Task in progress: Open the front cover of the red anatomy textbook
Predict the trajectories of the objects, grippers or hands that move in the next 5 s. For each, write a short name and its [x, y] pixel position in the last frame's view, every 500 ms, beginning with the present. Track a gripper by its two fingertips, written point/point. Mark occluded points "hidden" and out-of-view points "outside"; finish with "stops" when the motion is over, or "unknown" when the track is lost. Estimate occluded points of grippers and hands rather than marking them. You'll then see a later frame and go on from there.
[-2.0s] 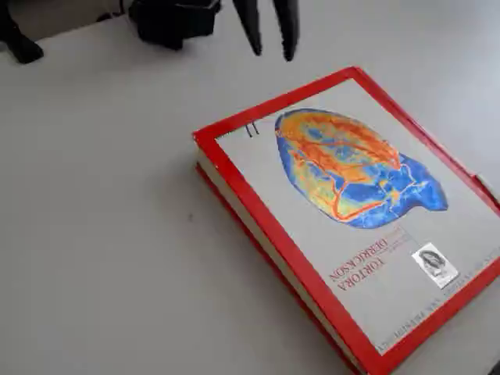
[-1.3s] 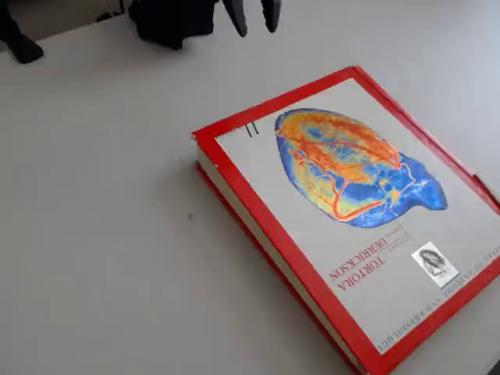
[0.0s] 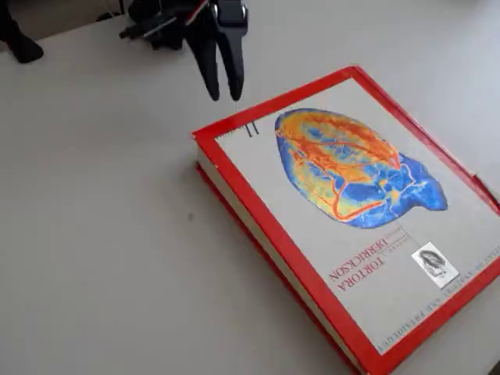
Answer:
red anatomy textbook front cover: [358, 202] [358, 202] [358, 202] [358, 202] [361, 198] [364, 195] [372, 184] [398, 147] [424, 110] [446, 80] [452, 78]
black robot gripper: [216, 100]/[236, 100] [210, 120]/[229, 123] [204, 127]/[218, 130] [199, 130]/[206, 132] [203, 124]/[209, 127] [209, 116]/[217, 120] [214, 109]/[223, 114] outside outside outside outside

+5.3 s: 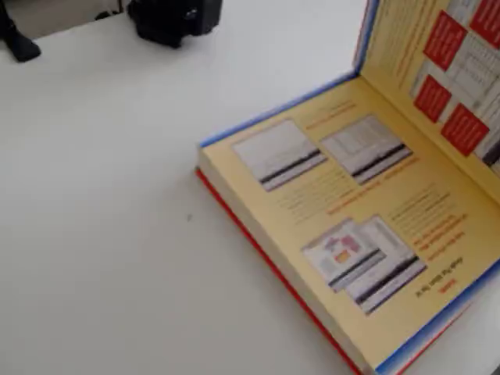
red anatomy textbook front cover: [455, 77] [461, 80] [461, 91] [460, 104] [459, 112] stops
black robot gripper: outside outside outside outside outside [241, 39]/[244, 41] [235, 50]/[238, 52] [228, 64]/[232, 65] [221, 78]/[225, 79] stops

